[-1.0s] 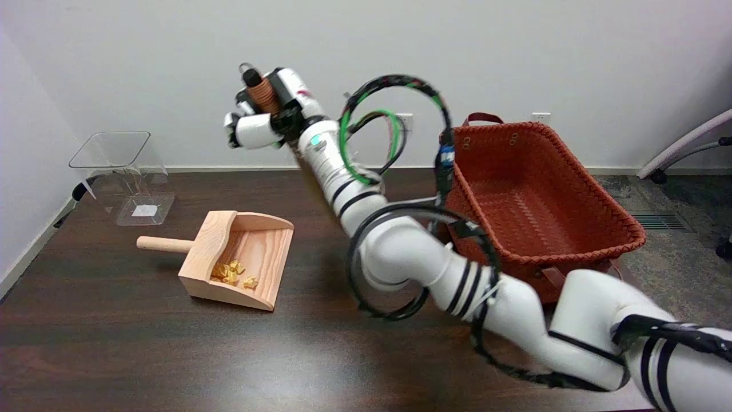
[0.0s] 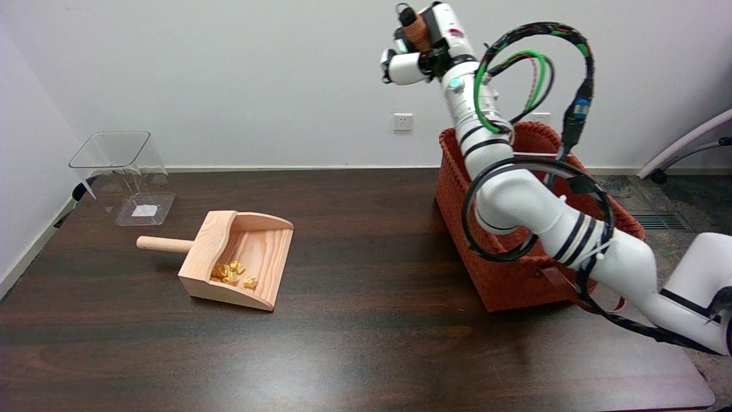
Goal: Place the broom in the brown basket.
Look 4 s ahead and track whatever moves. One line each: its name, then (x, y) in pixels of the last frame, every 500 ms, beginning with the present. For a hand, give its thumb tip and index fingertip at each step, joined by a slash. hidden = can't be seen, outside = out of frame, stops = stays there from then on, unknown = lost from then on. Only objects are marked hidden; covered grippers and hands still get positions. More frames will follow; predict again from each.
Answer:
small broom with brown handle: (454, 110) (473, 132) (492, 155) (494, 171) (485, 183) (478, 192) (476, 190) stops
white five-fingered robot hand: (388, 56)/(401, 40) (412, 78)/(426, 62) (436, 99)/(451, 85) (443, 114)/(455, 101) (437, 126)/(446, 112) (433, 132)/(444, 114) (439, 117)/(471, 75) (445, 103)/(499, 36) (448, 94)/(516, 13)

